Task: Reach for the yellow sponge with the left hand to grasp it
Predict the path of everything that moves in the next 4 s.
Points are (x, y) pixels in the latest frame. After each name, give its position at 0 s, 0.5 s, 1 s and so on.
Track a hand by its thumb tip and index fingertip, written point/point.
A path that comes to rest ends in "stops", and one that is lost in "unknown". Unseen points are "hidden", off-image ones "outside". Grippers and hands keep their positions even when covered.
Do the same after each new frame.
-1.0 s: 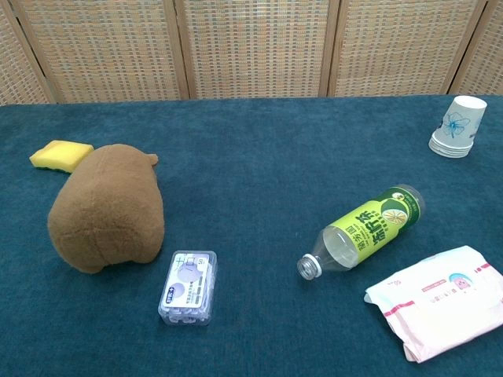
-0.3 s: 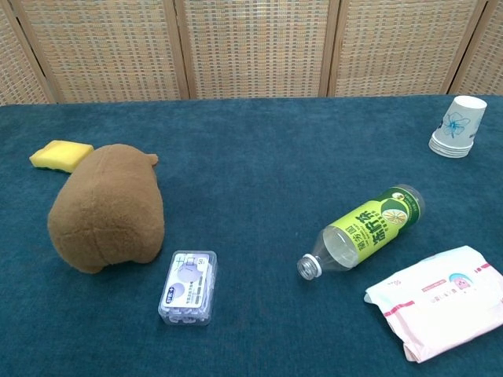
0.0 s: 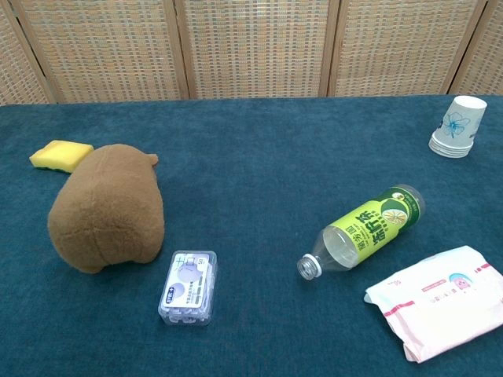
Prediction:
left robot hand: outside outside outside (1, 132)/(20, 138) (22, 137)/(50, 157) (38, 138)/(65, 156) (52, 140)/(78, 158) (62, 142)/(86, 160) (69, 142)/(92, 158)

